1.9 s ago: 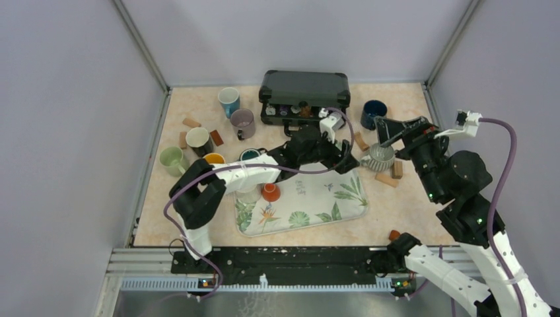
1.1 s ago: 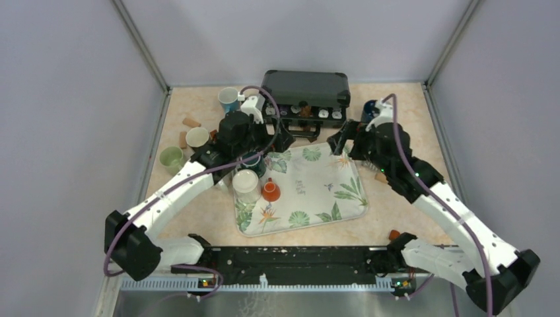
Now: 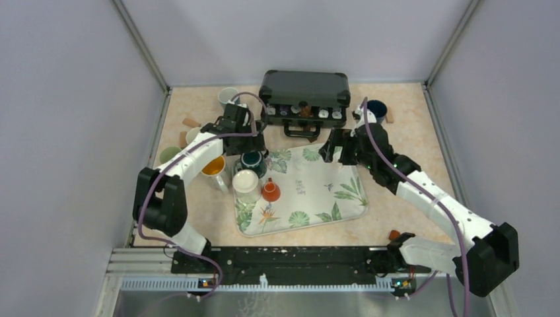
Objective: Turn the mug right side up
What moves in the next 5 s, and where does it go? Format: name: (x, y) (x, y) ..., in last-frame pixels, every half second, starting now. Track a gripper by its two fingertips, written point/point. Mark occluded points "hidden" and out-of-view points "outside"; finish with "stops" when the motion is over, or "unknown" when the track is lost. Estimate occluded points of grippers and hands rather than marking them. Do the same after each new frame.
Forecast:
dark teal mug: (253, 164) (269, 164) (270, 164) (270, 166) (270, 166) (274, 167) (283, 168) (287, 167) (289, 165) (294, 165) (297, 165)
robot's left gripper: (242, 153)/(265, 149) (261, 150)/(283, 149) (279, 140)/(298, 154) (279, 149)/(292, 165) (282, 153)/(289, 162) (288, 157)/(291, 161) (298, 156)/(300, 158) (297, 151)/(300, 153) (299, 146)/(301, 148) (300, 147)/(302, 148) (297, 151)/(299, 152)
robot's right gripper: (321, 150)/(344, 151) (324, 151)/(347, 152) (337, 144)/(361, 147) (341, 144)/(366, 147) (342, 145)/(367, 148) (343, 147)/(368, 150) (342, 148)/(367, 152) (337, 154)/(360, 158) (328, 154)/(349, 157) stops

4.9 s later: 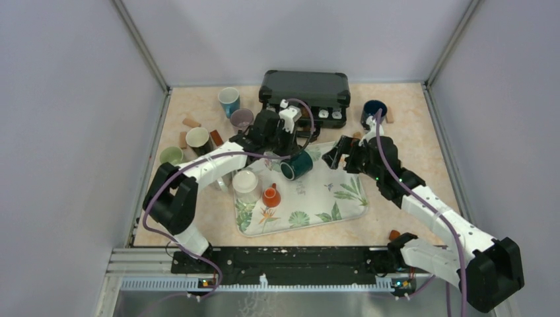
dark teal mug: (297, 165) (299, 165) (301, 165) (302, 163) (302, 163) (302, 163) (305, 163) (310, 161) (356, 184) (381, 199) (391, 203)
robot's left gripper: (297, 150)/(299, 151) (294, 158)/(298, 159) (295, 155)/(299, 157) (298, 150)/(303, 152) (298, 149)/(304, 151) (300, 148)/(305, 151) (303, 150)/(306, 151) (306, 149)/(308, 151) (353, 170)/(355, 172) (380, 190)/(381, 193) (387, 194)/(388, 197)
robot's right gripper: (324, 155)/(345, 158) (324, 157)/(345, 160) (324, 157)/(345, 159) (325, 157)/(346, 159) (326, 159)/(347, 161) (326, 159)/(347, 161) (328, 160)/(350, 162) (341, 137)/(364, 139) (367, 121)/(387, 123) (379, 119)/(399, 121) (376, 123)/(396, 123)

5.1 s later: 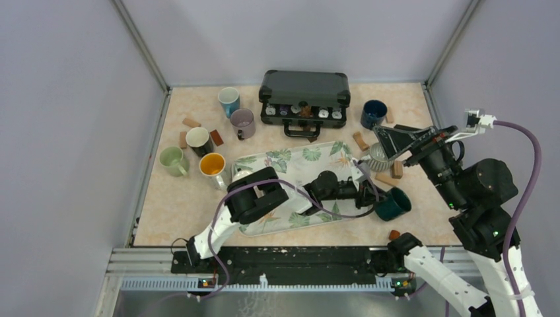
robot's left gripper: (387, 194)/(388, 198) (387, 197)/(387, 200) (387, 193)/(388, 197) (385, 189)/(387, 196) (382, 186)/(386, 199) (377, 186)/(381, 200) (372, 186)/(377, 200) (368, 171)/(377, 189) (328, 157)/(345, 170) (272, 155)/(295, 157) (244, 144)/(269, 143)
robot's right gripper: (376, 124)/(395, 123) (366, 124)/(386, 123) (363, 123)/(383, 122) (360, 125)/(379, 124) (358, 126)/(377, 125) (356, 127)/(375, 126) (355, 128)/(374, 127) (349, 125)/(367, 124) (337, 118)/(355, 117) (334, 114)/(353, 115) (328, 129)/(347, 131)

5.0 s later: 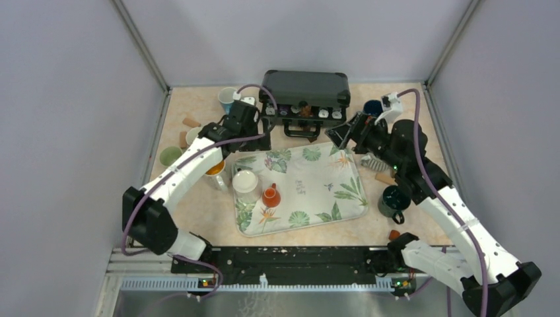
white mug with dark rim: (247, 186) (247, 186) (247, 186) (247, 186) (249, 187) (254, 190) (258, 189) (258, 189) (259, 188) (262, 184) (270, 174)
small orange cup: (271, 196) (271, 196) (271, 196) (271, 196) (273, 197) (277, 200) (279, 201) (279, 201) (280, 202) (285, 204) (286, 204)
robot's left gripper: (243, 146)/(268, 145) (246, 167)/(262, 167) (270, 172)/(280, 173) (240, 164)/(262, 165) (240, 174)/(262, 172) (262, 178)/(280, 178) (269, 176)/(281, 179) (267, 177)/(276, 182) (269, 180)/(274, 183) (272, 176)/(274, 177) (273, 155)/(275, 156)
robot's right gripper: (327, 130)/(347, 132) (325, 142)/(345, 142) (325, 146)/(346, 146) (327, 147)/(348, 147) (327, 149)/(348, 149) (327, 148)/(348, 149) (328, 149)/(349, 150) (327, 149)/(349, 150) (327, 152)/(348, 152) (324, 152)/(345, 152) (315, 148)/(332, 143)

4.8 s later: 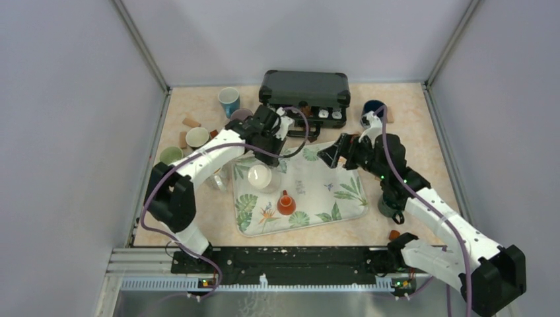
white mug with dark rim: (264, 179) (276, 168) (288, 158) (294, 155) (296, 155) (297, 156) (298, 159) (302, 162) (318, 159) (350, 138) (392, 120)
robot's left gripper: (273, 163)/(275, 165) (279, 152)/(281, 153) (293, 139)/(294, 140) (298, 133)/(299, 135) (300, 133)/(300, 135) (300, 135)/(300, 136) (300, 137)/(301, 139) (293, 133)/(300, 136) (279, 129)/(295, 131) (280, 137)/(296, 141) (287, 146)/(301, 152)
robot's right gripper: (319, 152)/(338, 151) (307, 146)/(322, 137) (304, 143)/(309, 129) (301, 137)/(301, 127) (299, 135)/(299, 130) (301, 138)/(301, 133) (301, 140)/(301, 138) (302, 145)/(303, 144) (317, 141)/(318, 141) (351, 116)/(353, 116) (403, 99)/(405, 100)

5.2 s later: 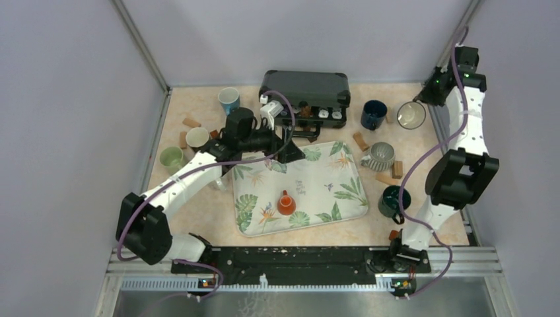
white mug with dark rim: (410, 115) (406, 126) (407, 133) (406, 134) (405, 134) (405, 135) (405, 135) (405, 135) hidden hidden hidden
robot's left gripper: (290, 148)/(304, 155) (291, 151)/(305, 158) (291, 151)/(305, 158) (291, 151)/(305, 158) (290, 151)/(304, 158) (290, 152)/(304, 159) (288, 167)/(306, 175) (277, 188)/(298, 194) (289, 193)/(299, 196) (295, 197)/(298, 199) (293, 200)/(297, 202)
robot's right gripper: (416, 99)/(418, 100) (413, 113)/(415, 114) (413, 120)/(416, 121) (411, 122)/(413, 123) (407, 124)/(412, 126) (405, 116)/(421, 124) (409, 101)/(433, 113) (382, 114)/(407, 123) (359, 122)/(382, 129) (356, 125)/(378, 132) (355, 128)/(377, 135)

